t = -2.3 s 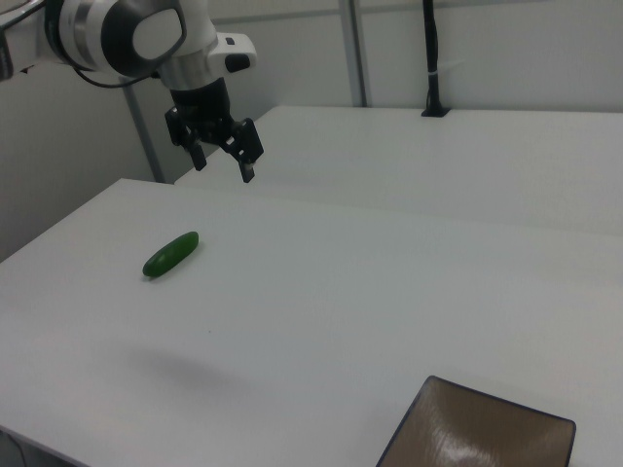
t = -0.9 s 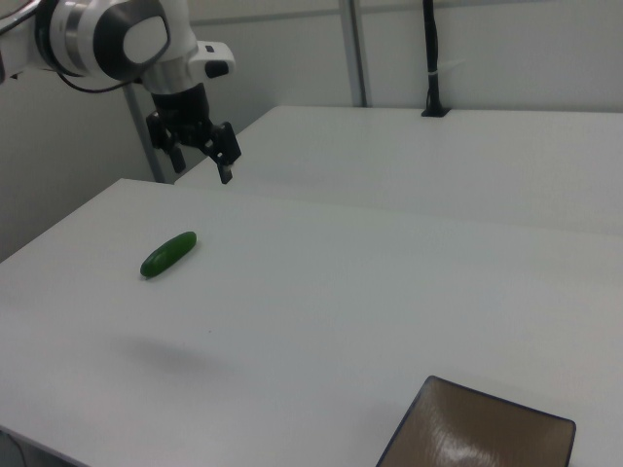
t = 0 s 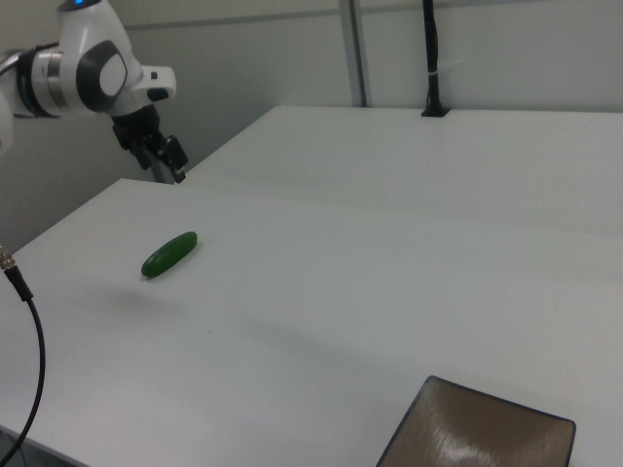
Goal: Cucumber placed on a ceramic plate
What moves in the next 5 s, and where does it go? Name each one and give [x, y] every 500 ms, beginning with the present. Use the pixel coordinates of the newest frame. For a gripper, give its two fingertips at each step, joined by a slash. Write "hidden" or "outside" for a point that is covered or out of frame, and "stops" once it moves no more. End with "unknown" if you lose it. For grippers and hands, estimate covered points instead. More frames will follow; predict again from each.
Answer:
green cucumber: [170, 254] [170, 254] [170, 254] [170, 254] [168, 254] [170, 248] [179, 231] [188, 213] [208, 206] [232, 202] [255, 198]
gripper: [180, 180]/[150, 167] [175, 212]/[145, 201] [184, 238]/[156, 228] [185, 253]/[157, 244] [179, 257]/[153, 251] [176, 257]/[162, 253] [180, 254]/[166, 250] [193, 221]/[179, 217] [201, 193]/[187, 188] [211, 180]/[193, 174] [262, 198]/[239, 193]

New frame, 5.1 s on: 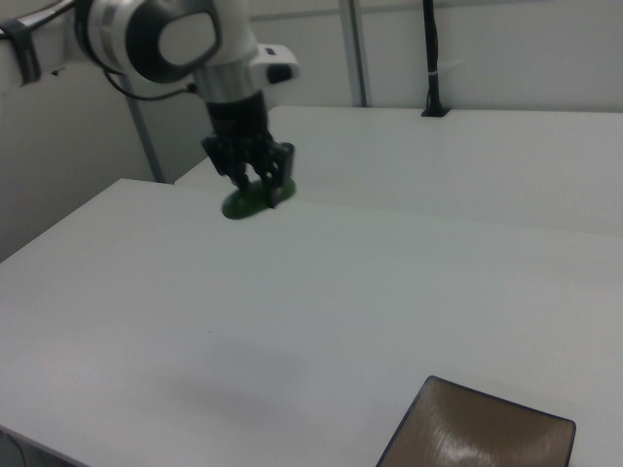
green cucumber: [259, 197] [343, 267] [394, 326] [420, 379] [447, 431] [464, 449] [478, 452] [492, 456] stops
gripper: [275, 205]/[251, 200] [364, 270]/[335, 264] [437, 356]/[407, 347] [473, 430]/[439, 420] [481, 452]/[447, 442] [490, 438]/[435, 424] [451, 319]/[386, 307] [367, 218]/[311, 206] [281, 181]/[236, 167] [243, 177]/[199, 166] [247, 185]/[202, 177]

